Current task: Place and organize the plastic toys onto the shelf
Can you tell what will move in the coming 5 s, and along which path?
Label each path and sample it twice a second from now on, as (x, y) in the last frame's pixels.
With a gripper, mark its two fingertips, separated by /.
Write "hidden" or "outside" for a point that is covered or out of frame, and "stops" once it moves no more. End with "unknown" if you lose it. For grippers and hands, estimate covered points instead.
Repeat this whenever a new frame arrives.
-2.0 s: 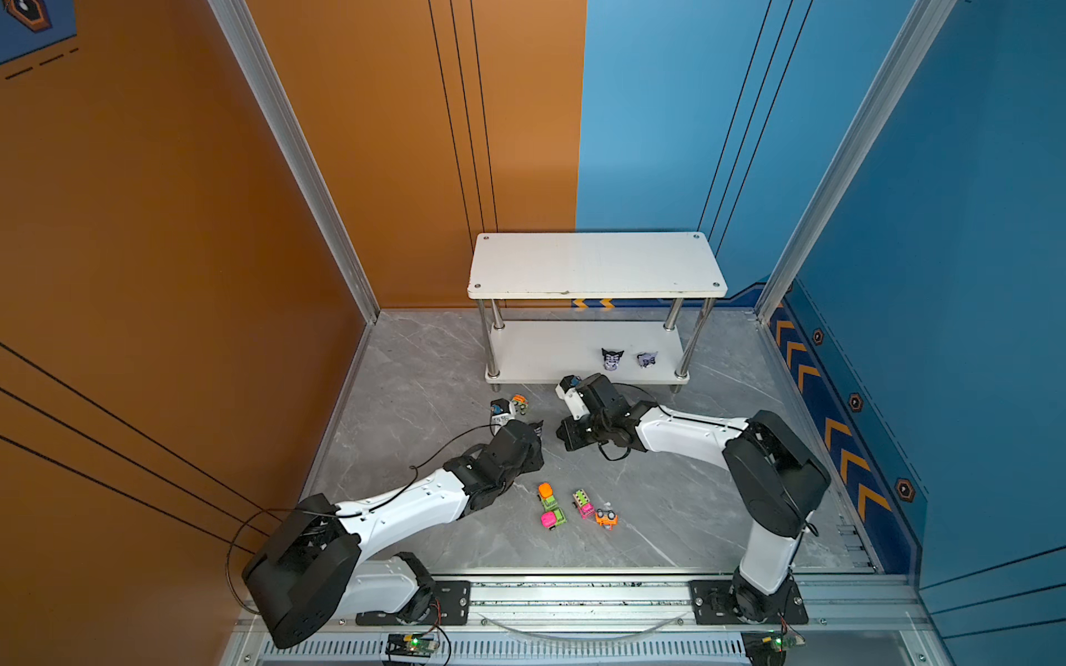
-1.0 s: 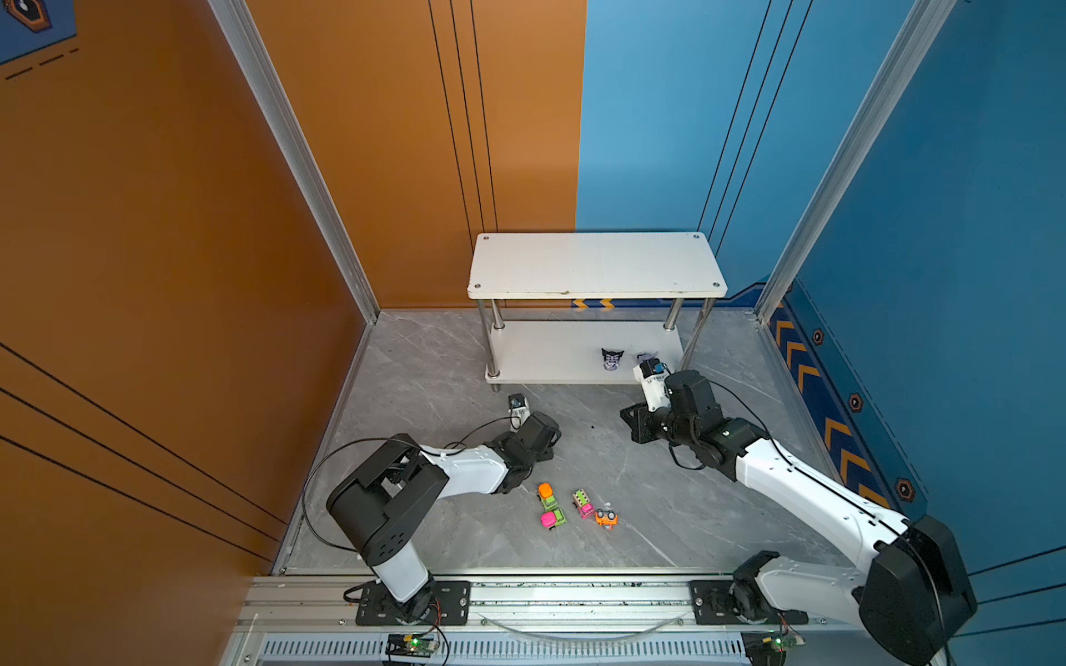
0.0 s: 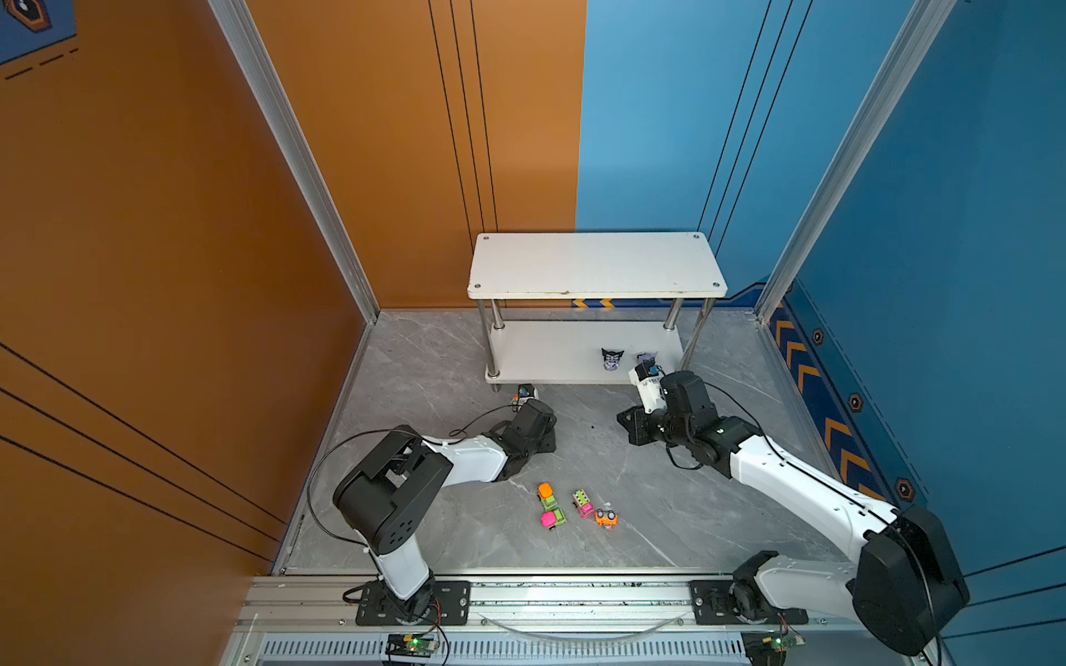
robot's left gripper: (536, 428)/(550, 427) (565, 372)/(580, 375) (569, 372)/(583, 375) (566, 363)/(579, 366) (566, 362)/(579, 365) (563, 358)/(577, 361) (557, 358)/(580, 362) (555, 354)/(582, 359) (555, 383)/(582, 389) (521, 404)/(543, 407) (516, 405)/(538, 407)
robot's right gripper: (618, 418)/(620, 418) (626, 415)/(628, 414) (629, 416)/(632, 416) (629, 418)/(632, 417) (630, 418)/(632, 417) (630, 418)/(632, 417) (630, 418)/(632, 418) (630, 419)/(633, 418) (633, 424)/(636, 423) (630, 481)/(644, 477) (617, 513)/(618, 513)

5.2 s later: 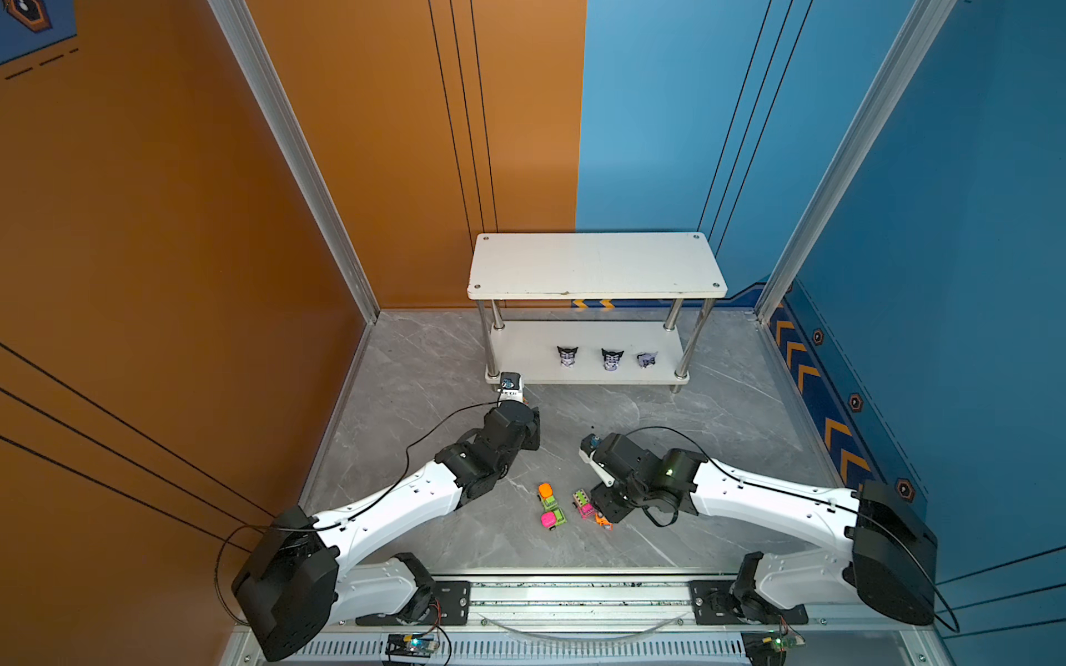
robot's left gripper: (514, 409)/(537, 410) (500, 414)/(522, 414) (489, 418)/(511, 417) (488, 417)/(510, 416) (490, 417)/(512, 415) (490, 420)/(511, 419) (487, 423)/(509, 422) (490, 420)/(512, 419) stops
robot's right gripper: (592, 505)/(608, 492) (572, 507)/(588, 491) (571, 504)/(589, 487) (577, 503)/(586, 495) (618, 422)/(628, 418) (681, 303)/(695, 302) (684, 270)/(697, 268) (691, 268)/(704, 267) (694, 265)/(707, 265) (686, 269)/(705, 269) (681, 267)/(707, 268)

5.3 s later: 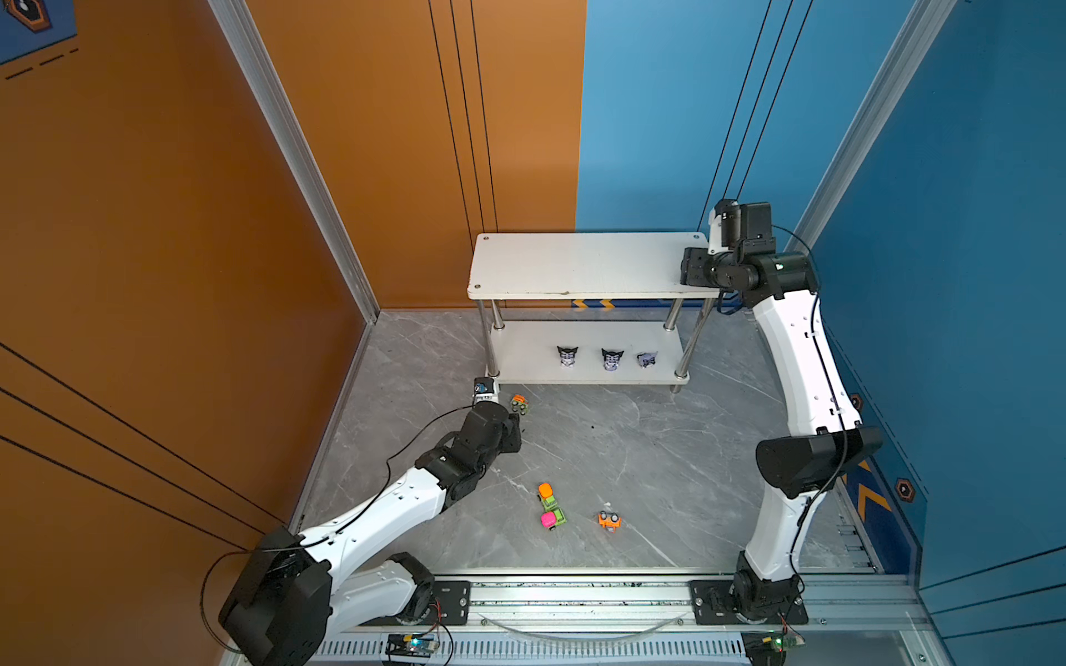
robot's left gripper: (497, 418)/(519, 417) (487, 433)/(509, 432) (490, 453)/(510, 452) (533, 427)/(546, 428) (538, 429)/(552, 429) stops
robot's right gripper: (684, 264)/(717, 266) (721, 309)/(754, 315) (625, 441)/(634, 438) (620, 489)/(622, 488) (613, 516)/(614, 516) (609, 518)/(610, 517) (603, 498)/(604, 498) (604, 492)/(605, 492) (603, 481)/(604, 481) (607, 499)/(608, 499) (608, 504)/(609, 504)

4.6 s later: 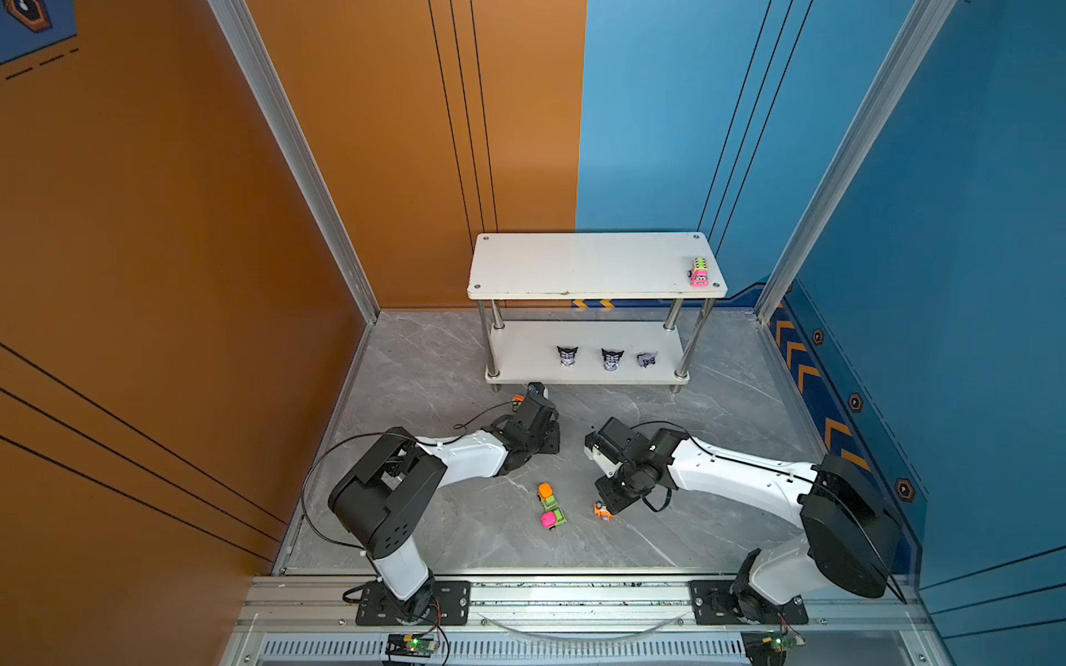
orange toy car: (603, 511) (606, 513) (605, 513) (620, 498) (635, 487) (643, 484) stops
robot's left gripper: (545, 431)/(558, 432) (546, 431)/(559, 432) (546, 431)/(559, 432) (546, 432)/(559, 432) (547, 432)/(560, 433) (552, 434)/(565, 435) (582, 428)/(593, 430) stops
robot's right gripper: (607, 500)/(608, 499) (607, 505)/(608, 504) (606, 510)/(607, 510) (608, 502)/(609, 502) (622, 484)/(623, 484) (628, 473)/(629, 473) (648, 482)/(649, 482) (645, 463)/(646, 463) stops

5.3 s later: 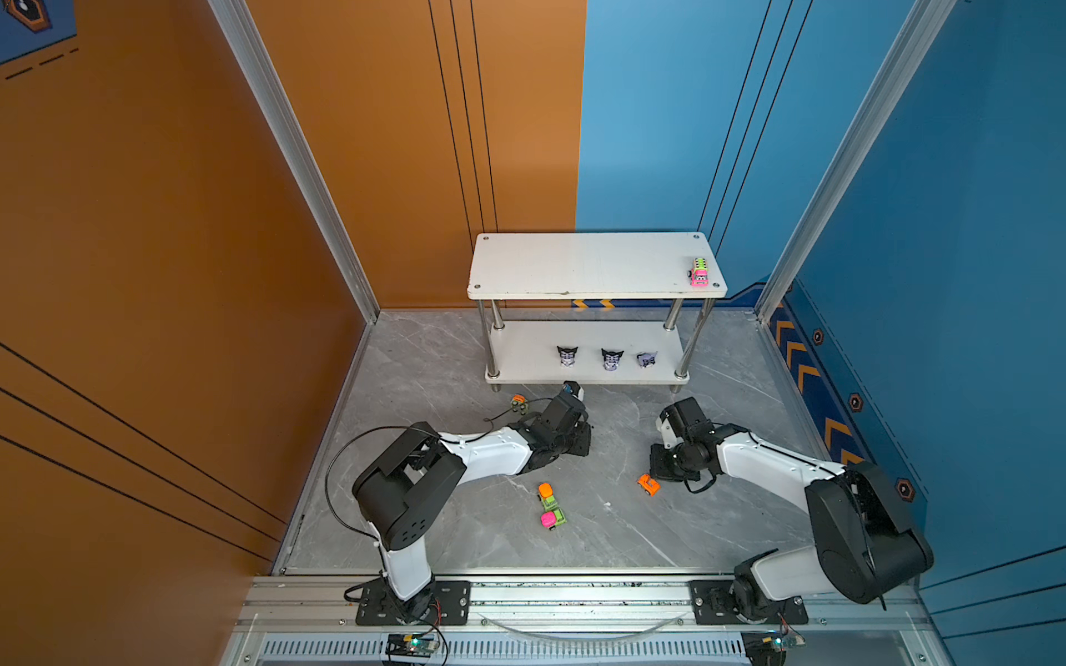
orange toy car: (648, 485) (648, 485) hidden (646, 472) (636, 456) (633, 455) hidden hidden hidden (653, 306) (651, 275)
robot's left gripper: (580, 432)/(591, 433) (580, 432)/(591, 434) (583, 430)/(593, 432) (582, 430)/(593, 432) (583, 431)/(599, 433) (584, 437)/(600, 441) (572, 441)/(588, 445) (569, 439)/(585, 442) (566, 440)/(582, 443) stops
robot's right gripper: (652, 472)/(653, 472) (652, 477)/(653, 477) (642, 506)/(643, 506) (660, 482)/(661, 482) (638, 447)/(639, 447) (635, 445)/(657, 445) (628, 467)/(648, 462) (628, 459)/(638, 456) (629, 420)/(640, 417) (647, 305)/(661, 303) (644, 279)/(657, 277)

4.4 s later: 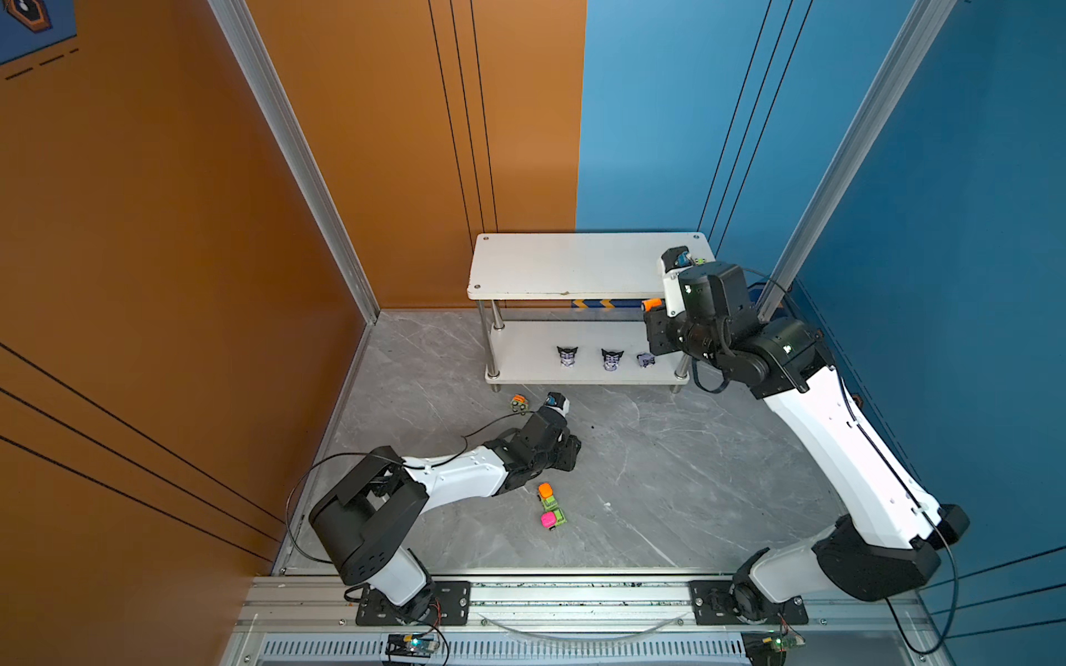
orange toy car: (653, 310) (652, 279) hidden hidden hidden (646, 271) stops
robot's left gripper: (564, 442)/(580, 445) (560, 443)/(576, 446) (559, 443)/(575, 446) (558, 444)/(575, 447) (558, 444)/(575, 447) (557, 444)/(574, 447) (529, 435)/(546, 436) (490, 450)/(507, 447) stops
robot's right gripper: (647, 316)/(661, 314) (646, 279)/(659, 277) (643, 281)/(655, 280) (644, 281)/(657, 280) (640, 280)/(657, 279) (638, 283)/(662, 281) (633, 365)/(659, 357) (569, 516)/(582, 489) (555, 538)/(564, 512) (546, 533)/(554, 508) (543, 512)/(551, 496)

